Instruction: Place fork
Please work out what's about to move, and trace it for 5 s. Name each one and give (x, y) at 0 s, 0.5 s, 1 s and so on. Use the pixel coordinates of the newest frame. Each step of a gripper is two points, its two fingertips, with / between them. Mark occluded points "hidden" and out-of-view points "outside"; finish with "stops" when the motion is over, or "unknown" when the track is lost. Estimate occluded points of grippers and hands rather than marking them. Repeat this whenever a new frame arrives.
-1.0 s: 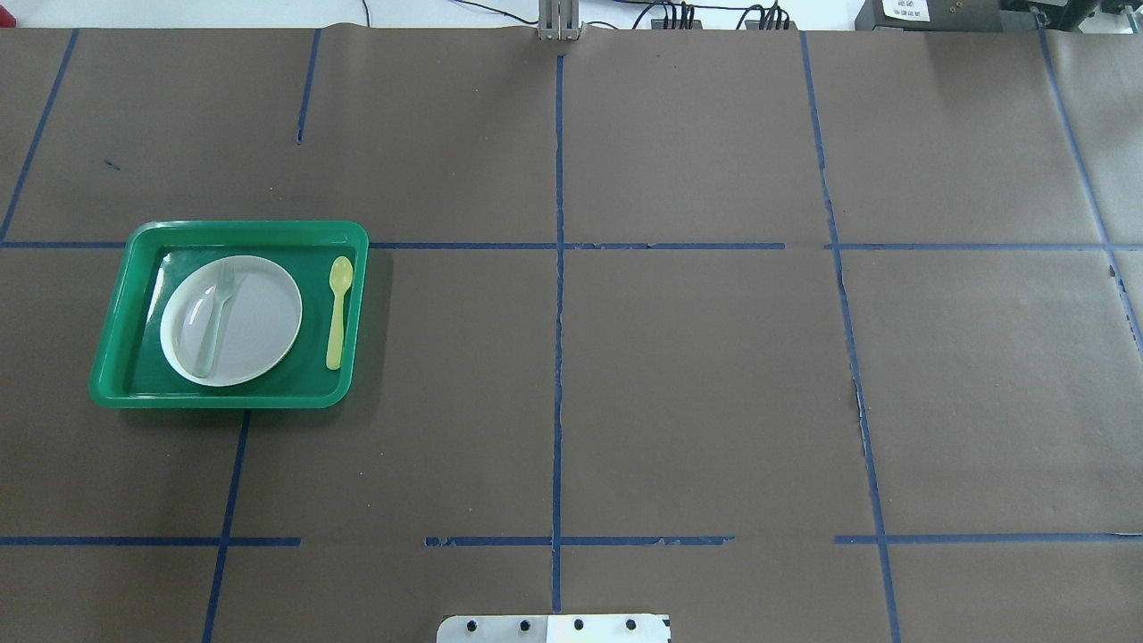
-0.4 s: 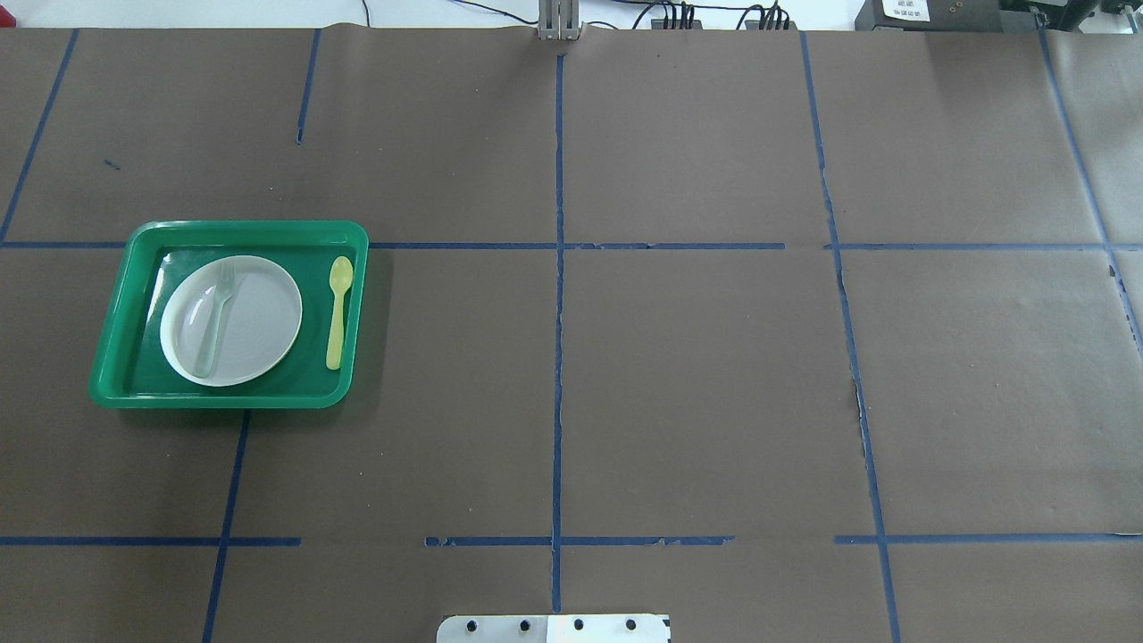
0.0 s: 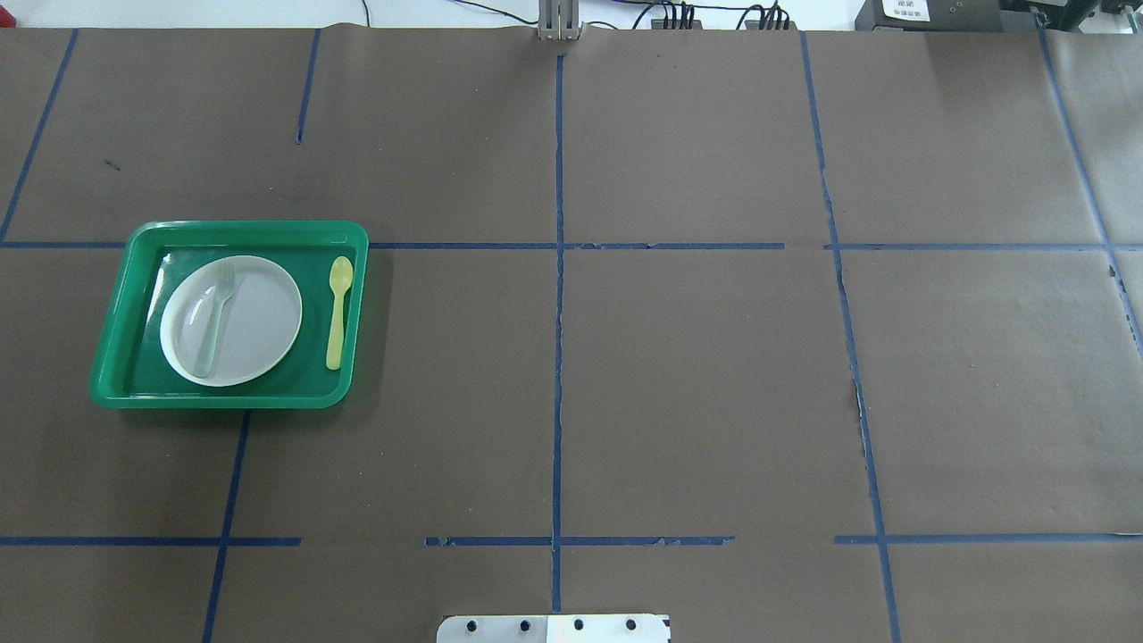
pale green plastic fork: (216, 318) (216, 318) (216, 318) (216, 318) (216, 318) (216, 318) (218, 318) (222, 316) (176, 283) (135, 297) (141, 301)
robot's left gripper: outside outside (100, 273)/(164, 281) (170, 301)/(230, 304) (185, 321)/(231, 323) (190, 329)/(230, 330) (208, 336)/(227, 337) (218, 334)/(231, 334) (166, 293)/(179, 292) (127, 314)/(140, 314) (120, 316)/(147, 316)

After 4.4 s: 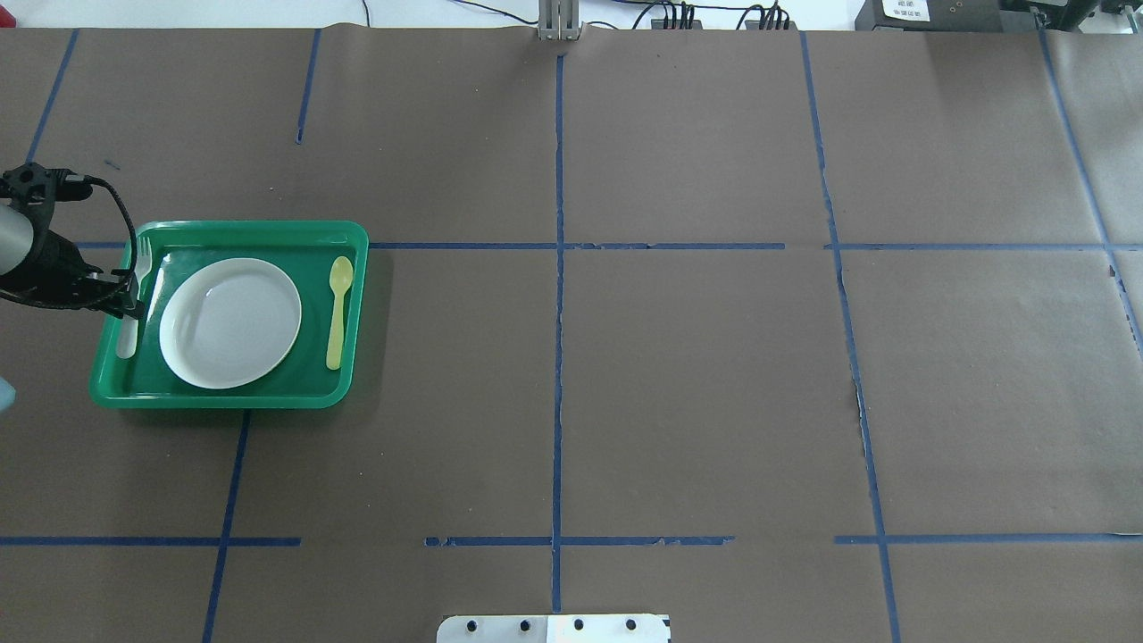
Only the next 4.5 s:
pale green plastic fork: (134, 296) (140, 301) (147, 305) stops
robot's left gripper: (128, 312)/(141, 312) (127, 317)/(142, 317) (97, 309)/(160, 308) (10, 266)/(77, 272) outside outside outside stops

